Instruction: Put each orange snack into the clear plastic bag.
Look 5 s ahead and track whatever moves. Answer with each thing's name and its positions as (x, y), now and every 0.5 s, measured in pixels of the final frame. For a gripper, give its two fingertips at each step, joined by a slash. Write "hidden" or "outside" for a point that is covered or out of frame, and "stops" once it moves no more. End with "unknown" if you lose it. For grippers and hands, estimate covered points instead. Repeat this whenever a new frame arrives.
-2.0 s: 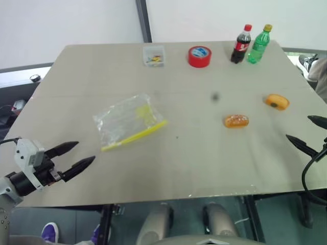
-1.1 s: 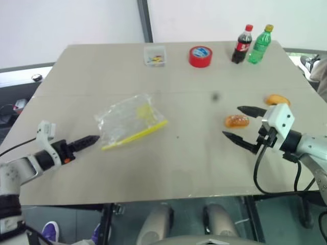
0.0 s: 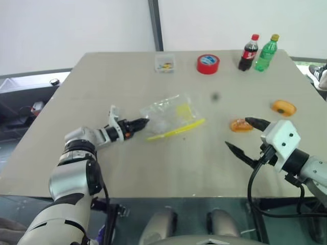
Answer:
clear plastic bag with yellow zip: (172, 117) (183, 119) (183, 113) (183, 106) (180, 100) (172, 100) (170, 101) (169, 100) (168, 96) (171, 101) (169, 108)
orange bread roll with white sprinkles: (242, 125) (240, 123) (238, 122) (236, 121) (234, 120) (234, 120) (234, 120) (234, 120) hidden hidden (234, 119)
orange bread roll with dark spot: (284, 108) (281, 106) (279, 104) (276, 102) stops
left gripper: (147, 119)/(149, 120) (158, 124)/(160, 125) (155, 116)/(160, 119) (152, 108)/(160, 113) (157, 105)/(167, 116) (167, 102)/(176, 115) (174, 97)/(183, 111) (176, 108)/(178, 110) (162, 104)/(164, 107) (161, 107)/(163, 109) (161, 122)/(162, 125)
right gripper: (245, 119)/(225, 141) (217, 119)/(204, 142) (211, 108)/(203, 123) (206, 96)/(201, 104) (201, 86)/(199, 88) (195, 89)/(193, 92) (193, 90)/(191, 92) (192, 90)/(190, 92) (208, 95)/(200, 105) (189, 101)/(186, 103) (190, 106)/(188, 110)

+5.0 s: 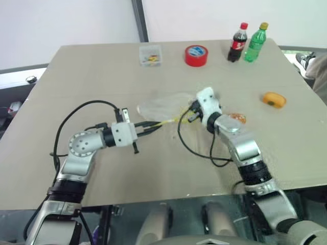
clear plastic bag with yellow zip: (169, 108) (162, 106) (158, 101) (157, 99) (160, 100) (164, 104) (165, 109) (163, 109) (160, 111) (157, 113) (157, 111)
orange bread roll with white sprinkles: (234, 119) (230, 118) (230, 119) (232, 119) (219, 114) (199, 111) (202, 115) (203, 113) (195, 112) (176, 112) (171, 112)
left gripper: (161, 122)/(162, 125) (155, 118)/(156, 120) (152, 111)/(153, 114) (150, 110)/(152, 112) (151, 111)/(153, 114) (154, 116)/(156, 119) (156, 124)/(158, 127) (157, 125)/(158, 128) (157, 127)/(159, 130) (159, 129)/(160, 132) (157, 126)/(158, 129)
right gripper: (190, 106)/(188, 110) (176, 103)/(174, 116) (198, 100)/(191, 121) (235, 108)/(227, 127) (217, 109)/(213, 119) (197, 109)/(194, 116) (200, 112)/(197, 119) (201, 110)/(198, 117) (193, 110)/(190, 117) (176, 109)/(173, 116) (197, 103)/(190, 112)

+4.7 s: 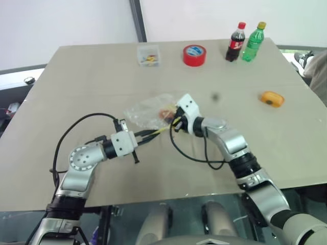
clear plastic bag with yellow zip: (154, 113) (158, 109) (161, 106) stops
orange bread roll with white sprinkles: (169, 115) (173, 110) (175, 107) stops
orange bread roll with dark spot: (272, 99) (276, 100) (277, 100) (272, 99) hidden (267, 96) (264, 95) (252, 98) (236, 105) (236, 101) (230, 101)
left gripper: (159, 130)/(160, 133) (155, 124)/(157, 127) (153, 120)/(155, 122) (153, 119)/(155, 121) (153, 118)/(155, 120) (154, 117)/(156, 120) (154, 117)/(156, 120) stops
right gripper: (168, 112)/(165, 119) (217, 97)/(207, 107) (259, 87)/(244, 99) (273, 93)/(266, 103) (258, 93)/(248, 101) (261, 92)/(250, 101) (266, 93)/(259, 100) (252, 99)/(246, 104) (234, 101)/(224, 107) (236, 95)/(226, 100) (231, 101)/(226, 105)

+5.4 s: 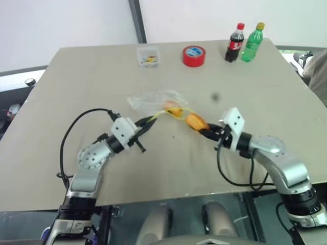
clear plastic bag with yellow zip: (159, 105) (154, 109) (150, 113) (149, 110) (162, 97) (177, 104) (180, 114) stops
orange bread roll with white sprinkles: (173, 108) (170, 110) (166, 113) (165, 113) (179, 98) (191, 100) (192, 110) stops
orange bread roll with dark spot: (197, 122) (178, 120) (163, 119) (156, 115) (167, 102) (176, 103) (179, 112) stops
left gripper: (155, 116)/(157, 118) (149, 122)/(151, 124) (142, 124)/(144, 127) (134, 114)/(137, 117) (139, 91)/(143, 94) (153, 101)/(155, 103) (164, 115)/(165, 118) (167, 115)/(169, 118) stops
right gripper: (201, 123)/(197, 130) (184, 118)/(180, 127) (172, 113)/(165, 125) (190, 111)/(184, 124) (195, 81)/(193, 88) (220, 98)/(217, 105) (202, 114)/(199, 127) (177, 110)/(176, 121) (174, 111)/(174, 118) stops

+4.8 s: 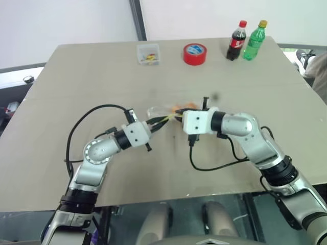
orange bread roll with white sprinkles: (191, 111) (191, 111) (191, 111) (191, 111) (190, 111) (188, 112) (185, 112) (183, 113) (184, 112) (185, 112) (189, 112)
orange bread roll with dark spot: (178, 113) (178, 113) (178, 113) (178, 113) (177, 113) (174, 114) (172, 114) (171, 114) (172, 114) (172, 114) (175, 115)
left gripper: (168, 116)/(169, 119) (168, 116)/(169, 119) (168, 116)/(169, 119) (167, 115)/(169, 119) (162, 112)/(163, 115) (159, 112)/(160, 115) (160, 116)/(161, 119) (159, 119)/(160, 122) (161, 117)/(162, 120) stops
right gripper: (175, 111)/(174, 117) (174, 111)/(173, 116) (172, 111)/(172, 115) (179, 113)/(179, 116) (193, 116)/(193, 120) (192, 111)/(190, 121) (180, 105)/(176, 121) (175, 107)/(172, 122) (175, 109)/(173, 122) (174, 112)/(174, 117) (191, 117)/(190, 120)

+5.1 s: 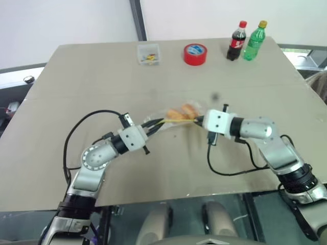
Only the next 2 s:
clear plastic bag with yellow zip: (176, 117) (180, 114) (180, 116) (182, 124) (182, 127)
orange bread roll with white sprinkles: (190, 112) (191, 111) (193, 110) (195, 114) (196, 116)
orange bread roll with dark spot: (176, 115) (180, 114) (182, 112) (182, 115) (182, 116)
left gripper: (163, 118)/(165, 121) (161, 112)/(163, 115) (152, 113)/(158, 122) (142, 127)/(152, 142) (127, 135)/(140, 151)
right gripper: (195, 118)/(194, 121) (212, 106)/(211, 109) (224, 107)/(219, 117) (238, 120)/(228, 139) (259, 124)/(245, 144)

